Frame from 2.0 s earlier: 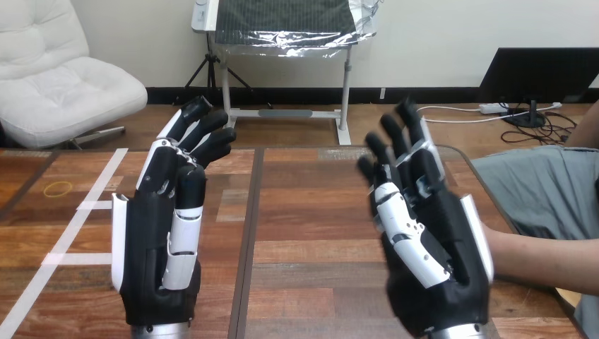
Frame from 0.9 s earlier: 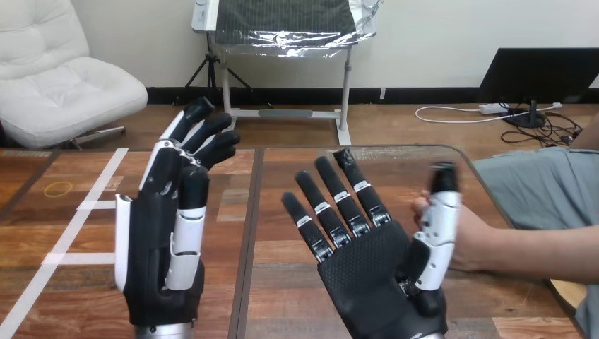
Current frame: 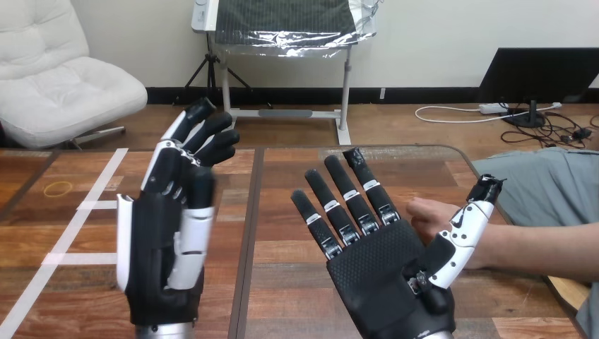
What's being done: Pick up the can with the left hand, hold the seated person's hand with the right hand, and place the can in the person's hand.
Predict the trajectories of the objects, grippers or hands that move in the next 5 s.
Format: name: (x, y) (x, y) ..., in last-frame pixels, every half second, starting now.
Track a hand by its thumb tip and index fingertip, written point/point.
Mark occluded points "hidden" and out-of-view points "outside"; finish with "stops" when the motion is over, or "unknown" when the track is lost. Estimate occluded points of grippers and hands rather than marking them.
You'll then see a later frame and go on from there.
left robot hand: (204, 170)/(210, 101) (248, 180)/(206, 107) (219, 176)/(139, 96) (169, 165)/(62, 84) (156, 162)/(42, 84) (159, 172)/(54, 102) (186, 193)/(113, 136) (207, 202)/(146, 148) (218, 197)/(159, 141) (219, 193)/(160, 134) (218, 194)/(159, 134)
right robot hand: (491, 178)/(350, 151) (492, 176)/(354, 150) (492, 177)/(356, 152) (490, 177)/(355, 152) (487, 176)/(353, 152) (491, 174)/(357, 151) (492, 173)/(359, 151) (491, 173)/(359, 151) (489, 171)/(358, 150) (488, 168)/(357, 147) (490, 165)/(358, 144)

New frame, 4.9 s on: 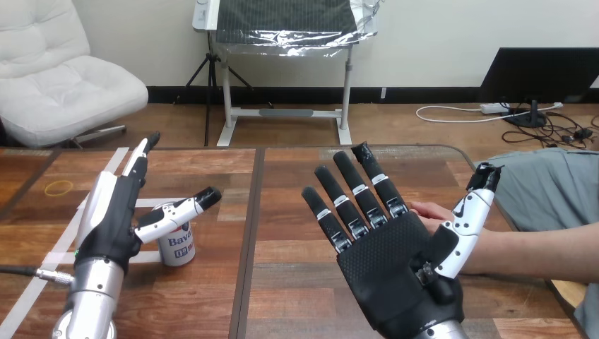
red and white can: (173, 234) (173, 234) (173, 234) (173, 234) (173, 234) (173, 234) (172, 235) (172, 236) (173, 241) (174, 246) (172, 248)
left robot hand: (218, 193)/(158, 133) (220, 197)/(163, 139) (222, 206)/(168, 150) (223, 212)/(172, 157) (225, 219)/(177, 169) (225, 224)/(182, 178) (225, 227)/(184, 183) (224, 230)/(187, 188) (219, 233)/(192, 197) (214, 235)/(198, 205) (215, 235)/(199, 207)

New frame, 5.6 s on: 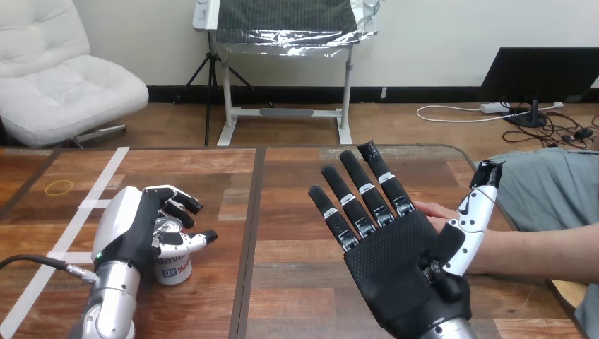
left robot hand: (215, 235)/(200, 209) (215, 231)/(199, 204) (215, 228)/(198, 199) (216, 221)/(197, 189) (217, 216)/(186, 174) (217, 228)/(176, 185) (215, 236)/(166, 192) (212, 241)/(163, 198) (204, 248)/(162, 209) (196, 254)/(157, 221) (197, 256)/(157, 224)
right robot hand: (492, 162)/(365, 143) (493, 162)/(367, 143) (493, 161)/(369, 143) (493, 160)/(371, 142) (491, 160)/(370, 142) (489, 160)/(370, 143) (490, 160)/(375, 143) (489, 161)/(375, 144) (488, 159)/(377, 142) (491, 156)/(383, 139) (490, 155)/(385, 138)

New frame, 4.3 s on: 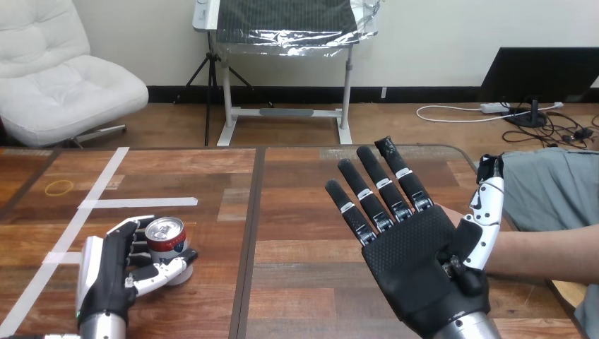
red and white can: (170, 251) (168, 255) (166, 258) (166, 258) (172, 255) (182, 250) (192, 245) (209, 228) (227, 210) (241, 199) (258, 186)
left robot hand: (196, 253)/(157, 220) (197, 255)/(157, 223) (197, 258)/(157, 225) (197, 258)/(157, 225) (203, 256)/(162, 222) (213, 251)/(173, 217) (223, 246)/(183, 212) (240, 231)/(201, 194) (259, 214)/(221, 173) (275, 204)/(234, 161) (293, 195)/(253, 147)
right robot hand: (491, 156)/(382, 140) (490, 155)/(384, 138) (489, 154)/(387, 137) (488, 154)/(389, 135) (487, 153)/(391, 134) (486, 153)/(392, 133) (484, 153)/(394, 132) (485, 153)/(396, 131) (485, 153)/(396, 130) (486, 153)/(398, 130) (478, 149)/(413, 127)

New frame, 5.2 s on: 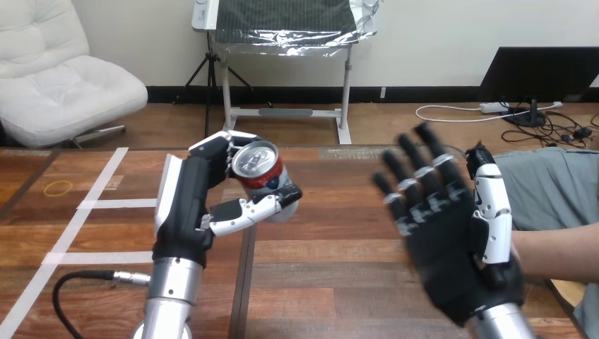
red and white can: (265, 182) (267, 190) (267, 209) (280, 212) (293, 208) stops
left robot hand: (300, 191)/(261, 141) (301, 200)/(264, 149) (300, 216)/(263, 169) (314, 221)/(277, 171) (327, 218)/(290, 167) (329, 214)/(293, 162) stops
right robot hand: (475, 147)/(419, 125) (443, 153)/(451, 135) (419, 231)/(461, 162) (456, 266)/(470, 177) (485, 265)/(483, 175) (510, 272)/(500, 182) (528, 291)/(509, 205) (527, 297)/(505, 214) (530, 300)/(506, 221) (535, 300)/(512, 225) (532, 295)/(514, 226)

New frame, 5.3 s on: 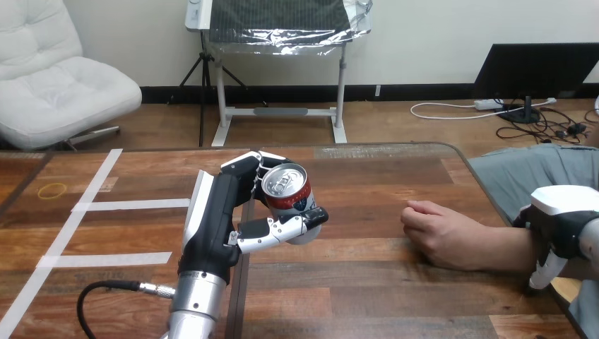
red and white can: (292, 204) (294, 199) (299, 193) (302, 191) (302, 193) (302, 195) (305, 195) (315, 192) (327, 194) (334, 196) (336, 197)
left robot hand: (327, 214)/(290, 162) (328, 209)/(293, 157) (333, 202)/(298, 151) (336, 199)/(302, 149) (336, 202)/(302, 153) (336, 203)/(302, 155) (339, 202)/(305, 154) (349, 199)/(315, 151) (361, 202)/(328, 153) (368, 205)/(336, 156) (370, 206)/(338, 157)
right robot hand: (528, 290)/(514, 226) (515, 284)/(508, 227) (511, 282)/(509, 227) (511, 281)/(510, 228) (513, 281)/(511, 228) (514, 282)/(512, 228) (512, 280)/(510, 226) (508, 273)/(507, 220) (501, 263)/(501, 210) (496, 259)/(495, 205) (493, 258)/(492, 204)
human hand: (408, 202)/(403, 217) (407, 201)/(402, 216) (405, 203)/(400, 219) (404, 205)/(399, 221) (405, 206)/(400, 222) (404, 209)/(398, 223) (398, 214)/(385, 231) (392, 208)/(370, 241) (384, 199)/(367, 245) (376, 199)/(364, 249) (372, 201)/(360, 252)

